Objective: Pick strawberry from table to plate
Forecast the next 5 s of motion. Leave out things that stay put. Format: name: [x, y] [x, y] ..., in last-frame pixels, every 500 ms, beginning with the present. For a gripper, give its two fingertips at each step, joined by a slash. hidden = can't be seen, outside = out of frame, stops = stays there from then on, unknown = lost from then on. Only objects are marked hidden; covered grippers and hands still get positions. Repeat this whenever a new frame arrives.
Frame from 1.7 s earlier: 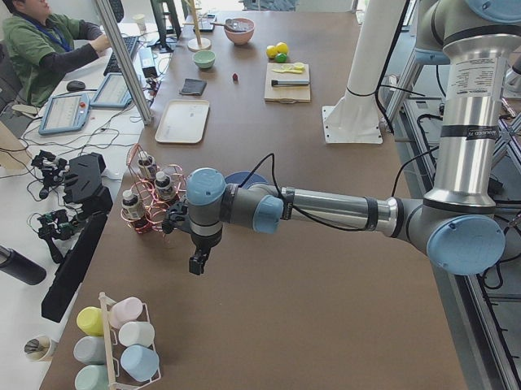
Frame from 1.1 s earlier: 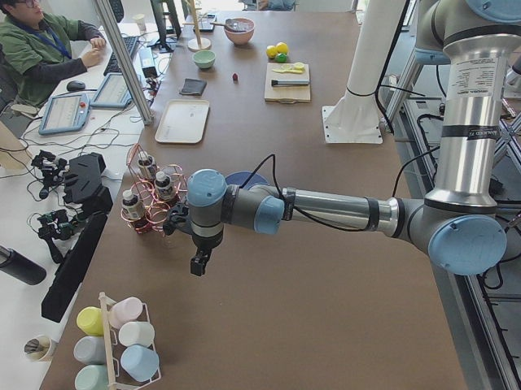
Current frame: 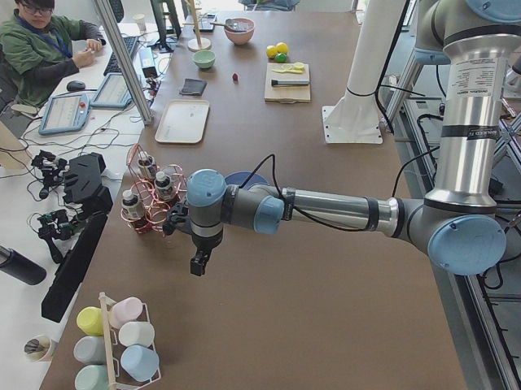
robot's left gripper: [201, 272]/[214, 246] [201, 272]/[214, 246] [201, 272]/[214, 246] [201, 272]/[214, 246] [197, 260]/[212, 235] [190, 233]/[202, 208] [190, 219]/[202, 196] [199, 205]/[213, 184] [205, 208]/[219, 189] [212, 218]/[222, 197] [219, 221]/[228, 201]

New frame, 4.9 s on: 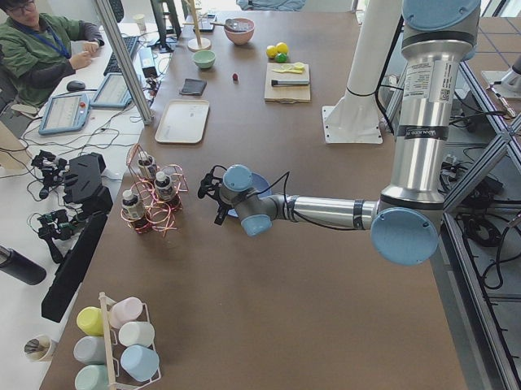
blue plate: [244, 194] [244, 194] [244, 194] [244, 194] [244, 194] [245, 193] [251, 184] [253, 163] [253, 137] [255, 114] [265, 112]
robot's left gripper: [218, 219]/[227, 199] [223, 225]/[232, 205] [229, 227]/[239, 208] [232, 228]/[240, 210] [235, 224]/[240, 213] [238, 218]/[239, 216] [242, 204]/[242, 203] [233, 178]/[233, 176] [236, 148]/[236, 147] [256, 127]/[257, 126] [263, 125]/[263, 124]
robot's right gripper: [250, 7]/[251, 1] [249, 7]/[250, 2] [249, 9]/[250, 4] [249, 9]/[250, 4] [249, 9]/[250, 4] [249, 9]/[250, 4] [247, 8]/[248, 4] [238, 13]/[239, 8] [233, 29]/[235, 24] [233, 44]/[236, 38] [232, 59]/[236, 52]

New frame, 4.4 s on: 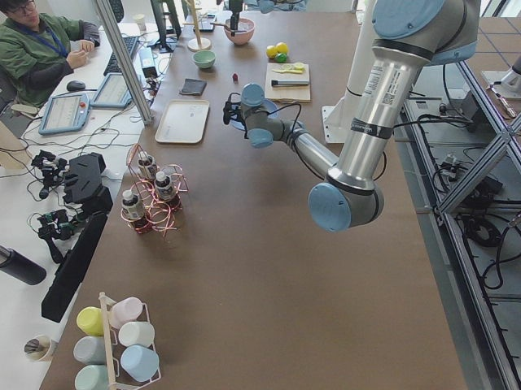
blue plate: [253, 115] [264, 113] [272, 112] [275, 113] [278, 114] stops
red strawberry: [235, 77] [235, 77] [235, 77] [235, 77] [235, 77] [235, 77] [235, 77] [237, 78] [244, 81] [251, 84] [259, 91]
robot's left gripper: [254, 129]/[254, 128] [262, 124]/[262, 123] [270, 129]/[270, 128] [275, 130]/[275, 130] [275, 130]/[275, 129] [275, 131]/[275, 130] [273, 134]/[274, 125] [271, 137]/[274, 120] [250, 144]/[255, 128] [221, 150]/[233, 137] [205, 162]/[217, 148]
robot's right gripper: [233, 41]/[236, 35] [232, 58]/[236, 51] [233, 66]/[236, 58] [234, 70]/[237, 62] [230, 77]/[233, 69] [231, 82]/[234, 73] [232, 81]/[233, 76] [231, 78]/[232, 75] [233, 72]/[234, 70] [244, 81]/[244, 78] [259, 97]/[259, 94]

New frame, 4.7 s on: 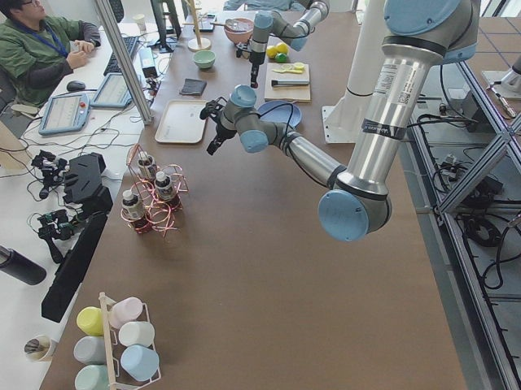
red strawberry: [254, 85] [263, 94] [273, 104] [281, 112] [281, 115] stops
robot's left gripper: [213, 153]/[225, 140] [200, 171]/[213, 156] [204, 197]/[216, 179] [206, 214]/[218, 195] [202, 224]/[215, 203] [202, 225]/[214, 204] [197, 234]/[211, 212] [194, 266]/[210, 240] [199, 278]/[214, 251] [203, 285]/[218, 256] [205, 292]/[218, 263]
robot's right gripper: [250, 87]/[250, 84] [267, 104]/[267, 101] [278, 113]/[278, 110] [278, 116]/[278, 112] [277, 121]/[277, 118] [278, 117]/[276, 109] [272, 93]/[271, 83] [256, 62]/[255, 52] [249, 28]/[248, 20] [247, 3]/outside outside

